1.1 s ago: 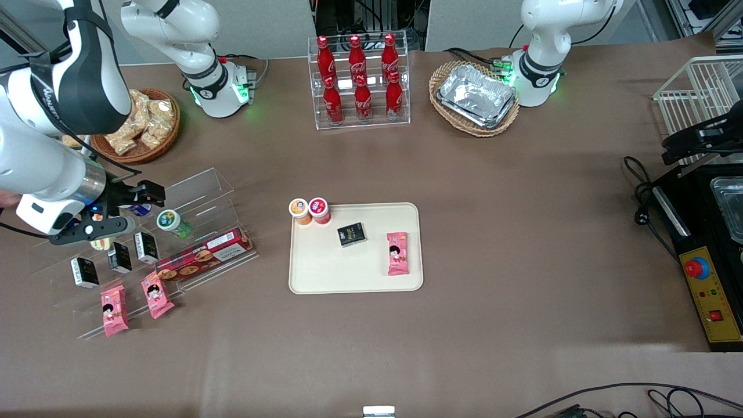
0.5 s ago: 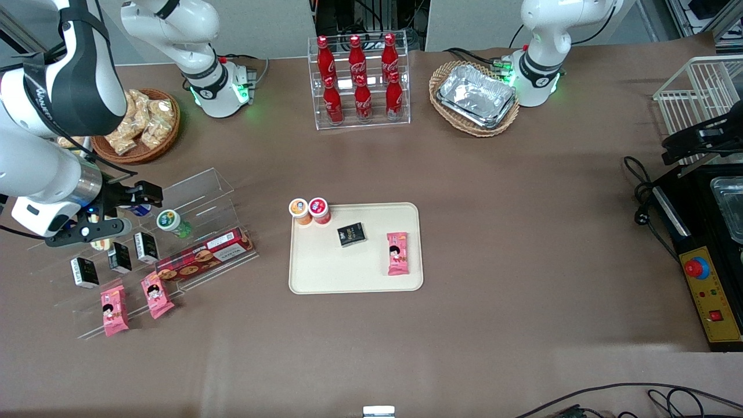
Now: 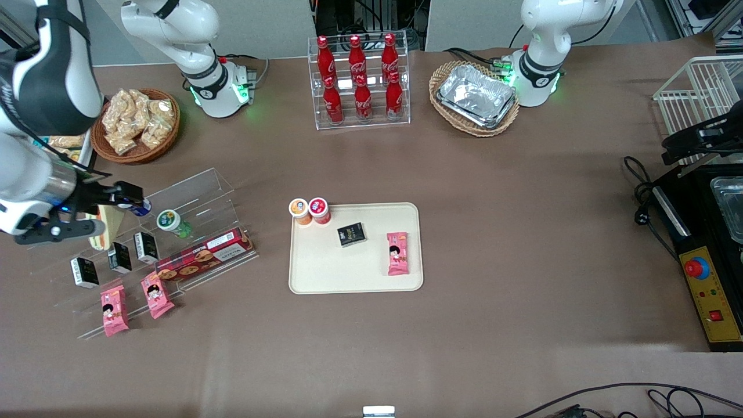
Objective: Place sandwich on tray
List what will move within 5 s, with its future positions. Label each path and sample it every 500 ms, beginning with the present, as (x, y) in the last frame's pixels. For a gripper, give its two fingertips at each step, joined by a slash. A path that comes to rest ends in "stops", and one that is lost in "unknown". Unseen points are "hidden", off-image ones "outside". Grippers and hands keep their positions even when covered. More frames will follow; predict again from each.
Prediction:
triangular sandwich: (102, 222) (102, 222) (102, 222) (102, 222) (102, 222) (102, 222) (102, 222) (100, 223) (98, 224) (97, 229) (100, 238)
gripper: (100, 210)/(141, 204) (47, 197)/(89, 192) (47, 196)/(87, 193) (63, 205)/(101, 202) (69, 205)/(104, 204) (74, 204)/(107, 203) (74, 207)/(108, 206) (80, 210)/(106, 209) (86, 211)/(103, 209) (74, 211)/(90, 209) (62, 224)/(80, 216)

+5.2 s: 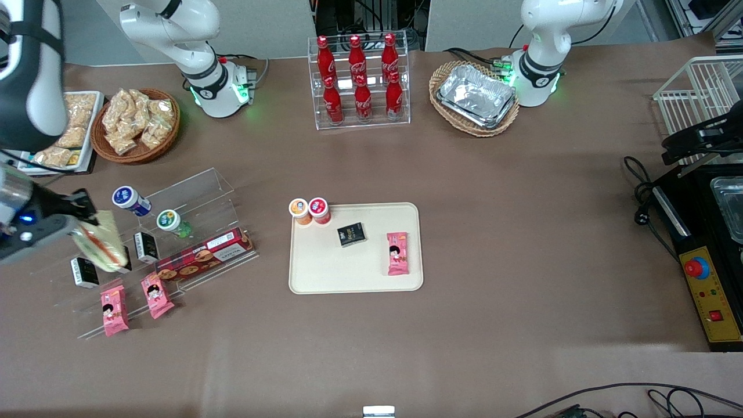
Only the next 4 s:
triangular sandwich: (101, 242) (207, 238) (299, 232) (332, 248) (334, 263) (334, 269) stops
gripper: (80, 233)/(97, 223) (175, 234)/(189, 221) (279, 224)/(286, 210) (311, 253)/(313, 238) (322, 272)/(322, 258) (325, 278)/(325, 262) (324, 287)/(324, 256) (282, 290)/(293, 255) (222, 289)/(250, 256)

